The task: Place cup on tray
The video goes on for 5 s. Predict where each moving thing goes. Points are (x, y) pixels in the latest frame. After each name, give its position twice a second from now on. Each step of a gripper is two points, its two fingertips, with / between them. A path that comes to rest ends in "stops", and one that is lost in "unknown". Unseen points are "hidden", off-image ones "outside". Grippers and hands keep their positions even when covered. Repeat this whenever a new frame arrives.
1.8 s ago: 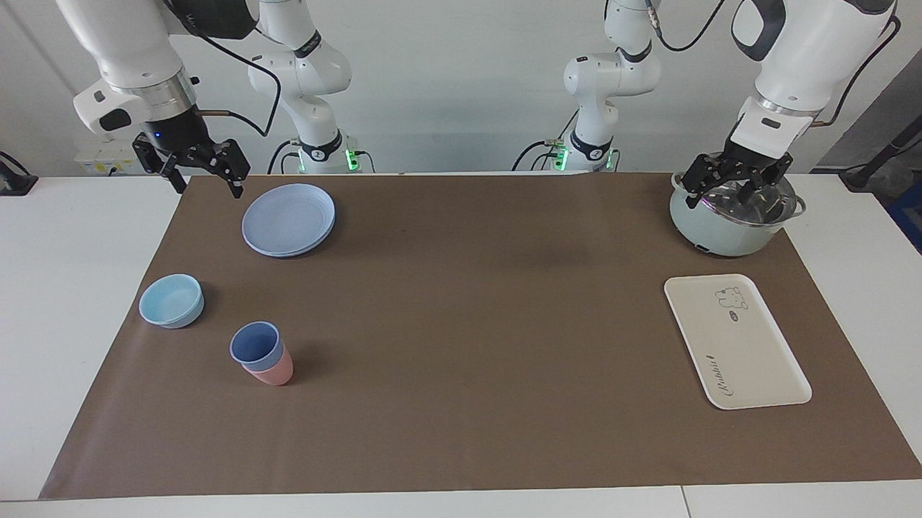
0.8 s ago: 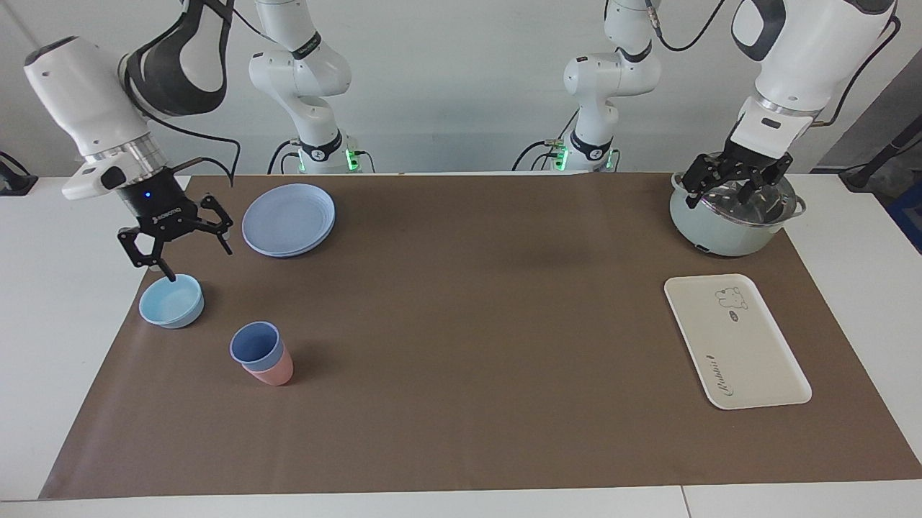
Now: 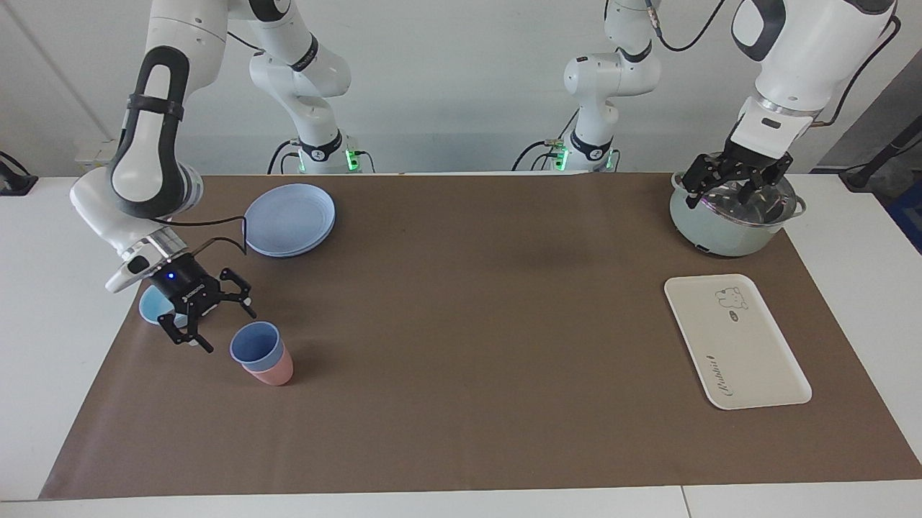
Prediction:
blue cup: (259, 350) (262, 354) (265, 355) (267, 354) (268, 354) (279, 347) (292, 323) (312, 293) (354, 267) (388, 256) (395, 259)
pink cup: (267, 360) (269, 364) (272, 364) (275, 364) (275, 365) (283, 359) (291, 331) (306, 296) (340, 269) (370, 258) (375, 260)
robot's left gripper: (693, 204)/(741, 200) (693, 204)/(741, 200) (693, 204)/(741, 200) (693, 204)/(741, 200) (693, 204)/(741, 200) (693, 203)/(741, 199) (690, 201)/(738, 197) (657, 201)/(696, 203) (543, 256)/(564, 253) (451, 268)/(465, 267) (429, 264)/(444, 264)
robot's right gripper: (214, 351)/(255, 320) (231, 373)/(270, 341) (248, 375)/(285, 342) (259, 379)/(298, 347) (264, 381)/(298, 354) (268, 380)/(305, 353) (273, 354)/(311, 326) (285, 313)/(322, 285) (335, 287)/(367, 262) (371, 277)/(400, 254) (372, 279)/(401, 256)

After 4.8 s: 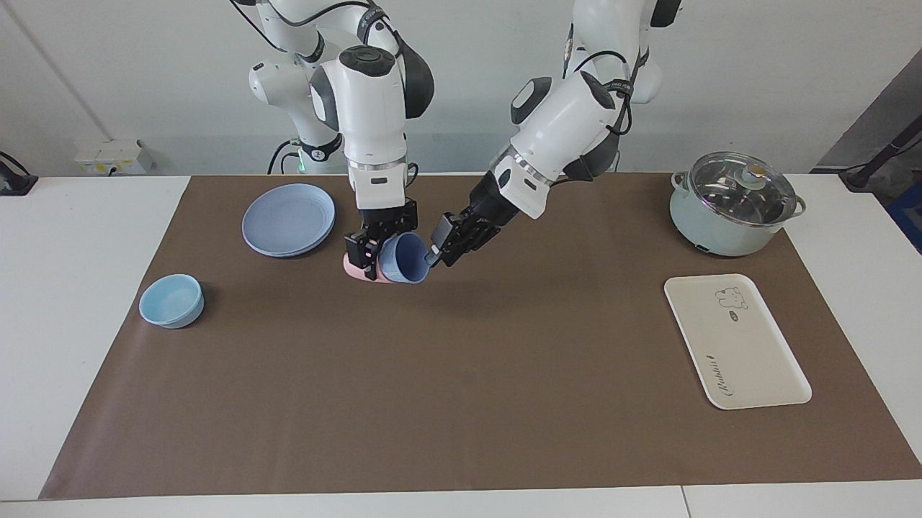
blue cup: (395, 259) (395, 259) (396, 261) (405, 263) (479, 279) (631, 318) (733, 317) (772, 326) (784, 331) (778, 337) (777, 337)
pink cup: (376, 260) (375, 261) (375, 262) (375, 262) (375, 263) (347, 288) (286, 313) (261, 341) (257, 356) (260, 359) (265, 361)
robot's left gripper: (431, 263)/(447, 262) (416, 266)/(430, 267) (424, 269)/(426, 269) (433, 268)/(435, 268) (511, 282)/(513, 282) (670, 316)/(672, 316) (772, 316)/(774, 315) (810, 317)/(812, 316) (813, 324)/(814, 323) (808, 330)/(809, 329) (805, 329)/(806, 328)
robot's right gripper: (373, 278)/(401, 256) (372, 279)/(400, 256) (372, 280)/(400, 258) (373, 279)/(402, 257) (369, 281)/(398, 259) (331, 308)/(369, 286) (266, 336)/(307, 307) (245, 364)/(286, 339) (244, 373)/(283, 350) (246, 375)/(285, 353) (251, 376)/(289, 354)

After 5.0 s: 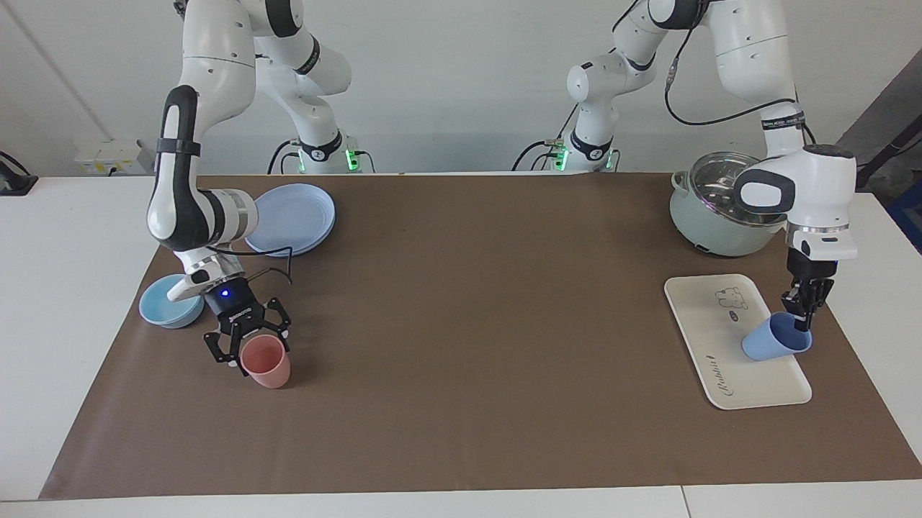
robot's left gripper: (805, 329)/(806, 328) (805, 329)/(808, 328) (797, 332)/(814, 321) (798, 326)/(816, 318) (796, 300)/(822, 295) (754, 268)/(788, 265) (730, 236)/(773, 235) (693, 231)/(745, 229) (683, 226)/(734, 223) (683, 222)/(733, 219) (681, 214)/(732, 211)
robot's right gripper: (251, 376)/(289, 354) (243, 374)/(288, 349) (233, 355)/(284, 336) (223, 357)/(275, 334) (207, 352)/(257, 323) (198, 301)/(251, 278) (204, 244)/(258, 240) (186, 186)/(241, 189) (188, 199)/(241, 202) (190, 197)/(243, 199) (190, 183)/(244, 184)

